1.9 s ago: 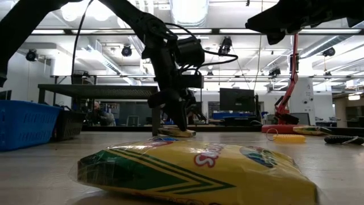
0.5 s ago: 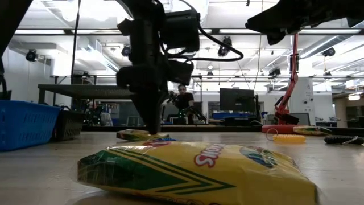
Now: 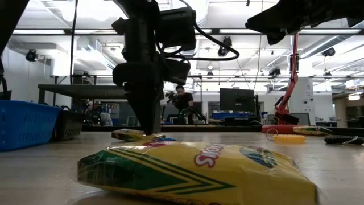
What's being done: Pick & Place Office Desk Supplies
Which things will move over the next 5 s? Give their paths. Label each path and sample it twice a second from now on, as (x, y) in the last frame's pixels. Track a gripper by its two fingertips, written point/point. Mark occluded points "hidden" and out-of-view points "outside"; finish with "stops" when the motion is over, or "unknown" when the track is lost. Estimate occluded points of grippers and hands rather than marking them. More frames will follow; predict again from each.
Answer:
yellow crayon box: (138, 136) (137, 136) (137, 136) (137, 136) (137, 136) (132, 129) (115, 95) (99, 62) (49, 68) (14, 78) hidden
robot's left gripper: (147, 138)/(146, 138) (148, 126)/(145, 125) (150, 116)/(145, 114) (145, 123)/(129, 123) (149, 135)/(134, 138) (146, 140)/(135, 143) (144, 134)/(137, 135) (121, 69)/(116, 64) (44, 65)/(36, 59) (19, 99)/(13, 96) (12, 110)/(5, 107)

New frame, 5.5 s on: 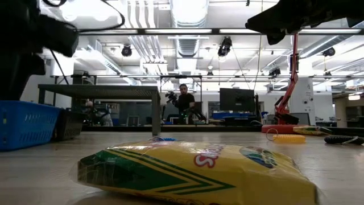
robot's left gripper: (13, 103)/(2, 95) (75, 47)/(73, 27) outside outside outside outside outside outside (190, 30)/outside (175, 102)/(128, 95) (150, 141)/(96, 160)

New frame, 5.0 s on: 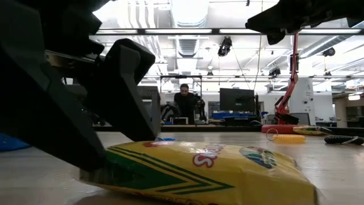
yellow crayon box: (200, 174) (199, 174) (207, 167) (136, 24) (75, 57) (13, 90) (1, 97) (1, 97) hidden hidden hidden
robot's left gripper: (150, 141)/(96, 160) (159, 164)/(115, 192) (156, 167)/(132, 182) (115, 46)/(96, 33) (26, 54)/(20, 46) outside outside outside outside (58, 13)/outside outside

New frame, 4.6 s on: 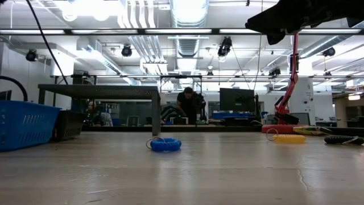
robot's left gripper: outside outside outside outside (94, 14)/outside (94, 19)/(82, 2) (92, 25)/(81, 9) (86, 42)/(74, 31) (86, 45)/(73, 34) stops
robot's right gripper: (247, 24)/(245, 26) (247, 24)/(245, 26) (247, 24)/(245, 26) (247, 23)/(245, 25) (247, 23)/(245, 26) (247, 23)/(245, 25) (246, 18)/(244, 21) outside/(247, 2) (240, 2)/(239, 5) (260, 39)/(262, 41) (267, 61)/(271, 62)

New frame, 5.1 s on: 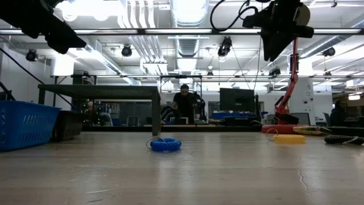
yellow crayon box: (312, 131) (312, 131) (312, 131) (312, 131) (312, 131) (312, 131) (287, 101) (261, 71) (233, 45) (196, 33) (154, 26)
robot's right gripper: (267, 62)/(271, 62) (273, 66)/(284, 65) (296, 99)/(305, 95) (309, 123)/(319, 119) (312, 133)/(323, 129) (312, 138)/(321, 135) (309, 136)/(315, 135) (283, 114)/(289, 115) (232, 35)/(234, 41) (200, 1)/(199, 9) (149, 31)/(150, 38)

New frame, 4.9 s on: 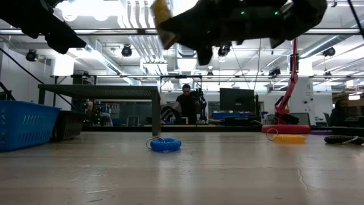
yellow crayon box: (166, 23) (107, 36) (52, 46) (18, 57) (3, 78) (2, 88) hidden hidden hidden hidden hidden
robot's right gripper: (160, 27)/(161, 34) (100, 41)/(104, 49) (41, 52)/(50, 61) (2, 62)/(16, 70) outside/(10, 88) (2, 96)/(17, 100) outside/(21, 99) (2, 72)/(26, 83) (94, 54)/(105, 68) (199, 45)/(212, 57) (330, 71)/(348, 83)

